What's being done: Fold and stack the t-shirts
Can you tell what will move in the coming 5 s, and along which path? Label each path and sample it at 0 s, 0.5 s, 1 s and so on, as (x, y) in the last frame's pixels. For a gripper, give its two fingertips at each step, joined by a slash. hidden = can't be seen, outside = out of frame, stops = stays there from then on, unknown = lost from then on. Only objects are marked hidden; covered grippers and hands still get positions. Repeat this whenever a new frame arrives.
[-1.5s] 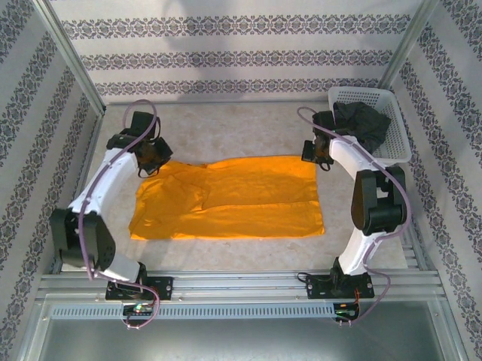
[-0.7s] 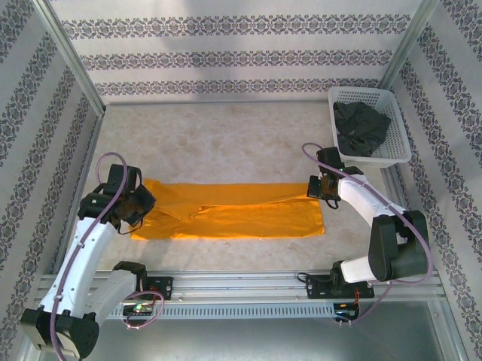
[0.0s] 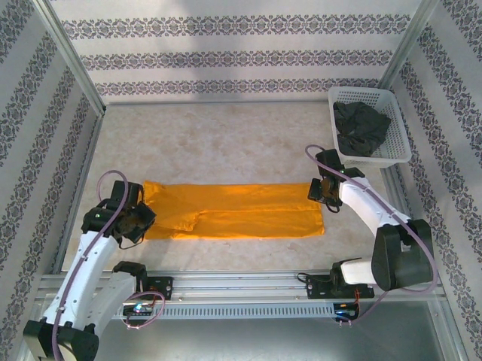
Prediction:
orange t-shirt: (227, 211) (227, 212) (227, 212) (227, 212) (227, 212) (224, 209) (218, 197) (215, 187) stops
robot's left gripper: (149, 222)/(150, 222) (152, 228)/(152, 228) (163, 231)/(163, 231) (168, 231)/(179, 222) (154, 186)/(160, 178) (145, 194)/(146, 191) (141, 181)/(142, 178) (159, 159)/(162, 157) (187, 194)/(193, 193) (186, 198)/(196, 197) (187, 203)/(191, 203)
robot's right gripper: (315, 195)/(326, 199) (305, 196)/(313, 198) (301, 192)/(308, 195) (299, 193)/(307, 195) (295, 194)/(302, 196) (294, 196)/(301, 199) (290, 180)/(296, 182) (278, 156)/(286, 158) (258, 180)/(264, 184) stops

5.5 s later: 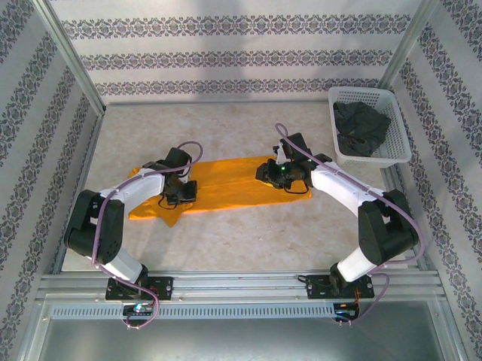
orange t-shirt: (215, 187) (215, 187) (215, 187) (215, 187) (215, 187) (216, 186) (216, 186) (218, 186) (220, 186) (230, 183) (236, 174)
robot's left gripper: (192, 200)/(193, 200) (199, 200)/(203, 198) (165, 194)/(176, 187) (146, 201)/(155, 193) (150, 199)/(153, 196) (149, 190)/(149, 190) (146, 179)/(147, 179) (141, 190)/(147, 184) (167, 217)/(171, 211) (179, 177)/(183, 171) (215, 130)/(219, 124)
robot's right gripper: (256, 178)/(262, 181) (257, 179)/(262, 182) (244, 180)/(250, 184) (233, 180)/(240, 184) (234, 180)/(239, 183) (234, 180)/(240, 183) (238, 179)/(243, 182) (272, 168)/(276, 170) (285, 174)/(289, 176) (284, 213)/(289, 214) (241, 216)/(247, 220)

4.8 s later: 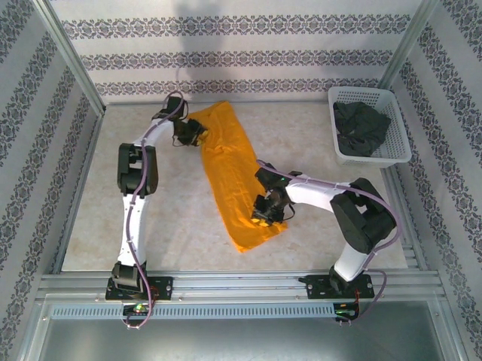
orange t-shirt: (235, 175) (237, 171) (238, 175) (238, 179) (239, 183) (238, 167) (238, 158) (238, 155) (238, 154) (238, 154) (240, 161)
robot's left gripper: (202, 141)/(206, 135) (207, 134)/(216, 124) (211, 228)/(223, 220) (218, 243)/(222, 240) (216, 250)/(216, 250) (223, 214)/(223, 214) (217, 167)/(217, 167) (214, 161)/(221, 151) (209, 205)/(216, 194) (217, 203)/(220, 198) (217, 197)/(217, 197)
robot's right gripper: (256, 221)/(260, 223) (251, 199)/(259, 205) (268, 235)/(279, 237) (266, 234)/(267, 234) (269, 248)/(269, 248) (268, 224)/(269, 224) (259, 169)/(260, 169) (254, 151)/(263, 158) (264, 184)/(274, 191) (261, 192)/(265, 197) (264, 193)/(264, 194)

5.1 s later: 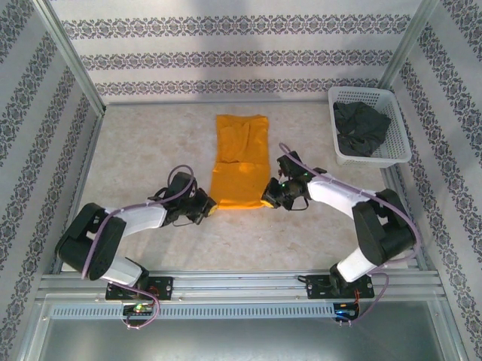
orange t-shirt: (241, 163) (241, 165) (240, 167) (240, 167) (241, 165) (241, 164) (183, 141) (145, 130) (139, 129) stops
robot's left gripper: (216, 206)/(216, 206) (217, 186)/(217, 186) (219, 148)/(219, 147) (219, 155)/(225, 146) (249, 201)/(254, 187) (257, 187)/(257, 186) (196, 156)/(196, 155) (151, 144)/(151, 143) (143, 153)/(148, 133) (134, 162)/(151, 141) (127, 194)/(153, 188)
robot's right gripper: (263, 201)/(264, 202) (271, 201)/(271, 201) (267, 157)/(267, 158) (269, 141)/(277, 150) (278, 177)/(285, 187) (284, 178)/(290, 188) (285, 174)/(291, 184) (279, 165)/(285, 175) (268, 142)/(273, 153) (291, 136)/(308, 150) (315, 177)/(342, 180)

